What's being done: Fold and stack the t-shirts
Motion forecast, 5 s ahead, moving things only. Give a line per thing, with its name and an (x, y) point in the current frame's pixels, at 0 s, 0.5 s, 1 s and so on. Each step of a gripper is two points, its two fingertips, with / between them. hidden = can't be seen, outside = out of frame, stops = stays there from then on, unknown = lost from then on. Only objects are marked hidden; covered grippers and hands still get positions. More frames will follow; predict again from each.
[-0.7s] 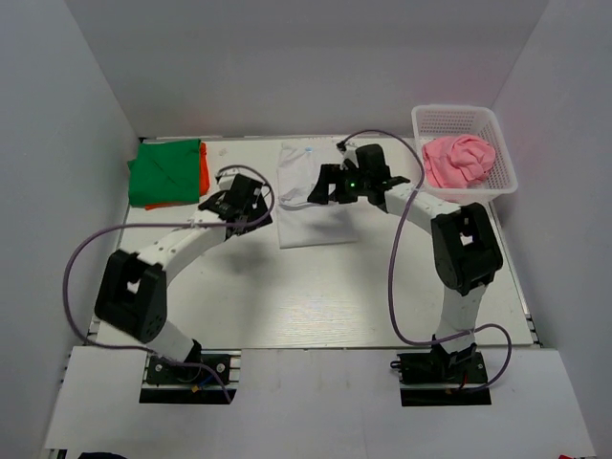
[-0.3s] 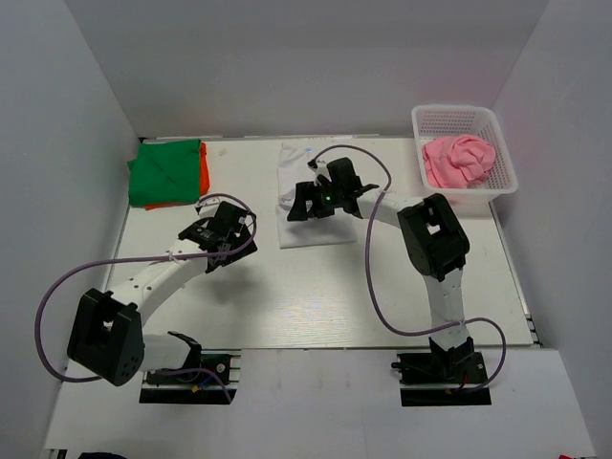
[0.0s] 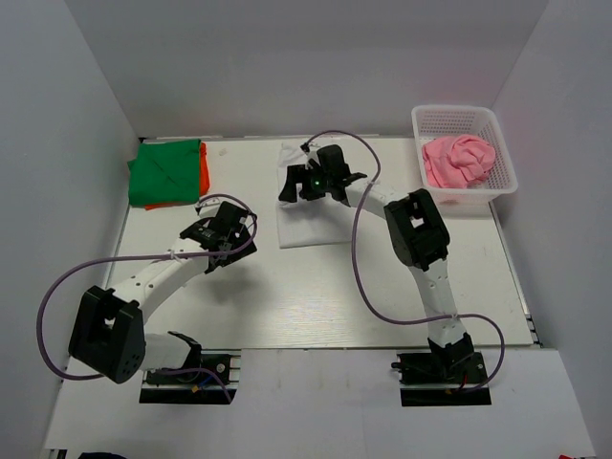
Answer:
white t-shirt: (317, 195) (317, 193) (318, 191) (319, 189) (320, 188) (320, 217) (319, 249) (322, 240) (321, 230) (318, 219) (322, 215)
robot's left gripper: (217, 263)/(246, 250) (238, 252)/(267, 244) (270, 246)/(290, 245) (280, 236)/(287, 236) (284, 232)/(284, 232) (285, 263)/(285, 263) (288, 265)/(288, 265) (284, 228)/(284, 228) (281, 212)/(281, 212) (278, 189)/(289, 188) (266, 184)/(293, 182)
robot's right gripper: (281, 198)/(300, 194) (298, 184)/(320, 183) (346, 216)/(371, 219) (344, 230)/(364, 232) (346, 234)/(346, 234) (358, 257)/(358, 257) (363, 254)/(363, 254) (363, 216)/(363, 216) (358, 202)/(358, 202) (356, 189)/(357, 189) (347, 182)/(368, 186)

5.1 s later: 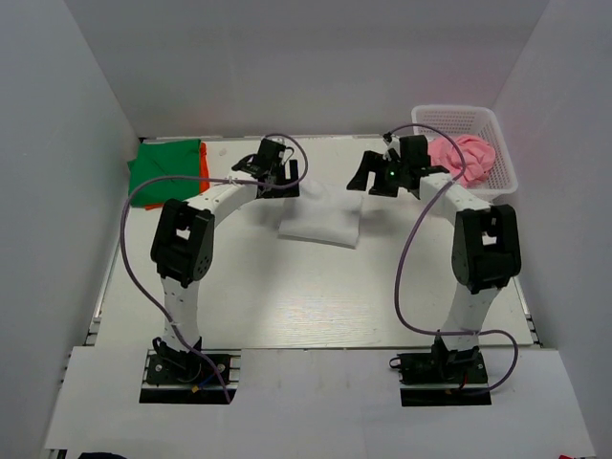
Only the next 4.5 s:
white t-shirt: (322, 214) (321, 214) (318, 213) (287, 202) (238, 186) (201, 172) (184, 168) (170, 171) (161, 171) (161, 171)
robot's left gripper: (267, 195)/(294, 194) (275, 206)/(299, 206) (296, 205)/(296, 205) (264, 188)/(264, 188) (213, 159)/(213, 159) (181, 130)/(181, 130) (162, 143)/(162, 143) (130, 154)/(149, 154) (130, 158)/(160, 151) (233, 233)/(260, 226)
robot's right gripper: (348, 187)/(369, 191) (351, 202)/(371, 206) (367, 203)/(390, 207) (377, 208)/(402, 212) (378, 206)/(403, 209) (377, 207)/(402, 211) (376, 207)/(401, 211) (374, 207)/(399, 211) (374, 201)/(399, 205) (379, 237)/(404, 242)

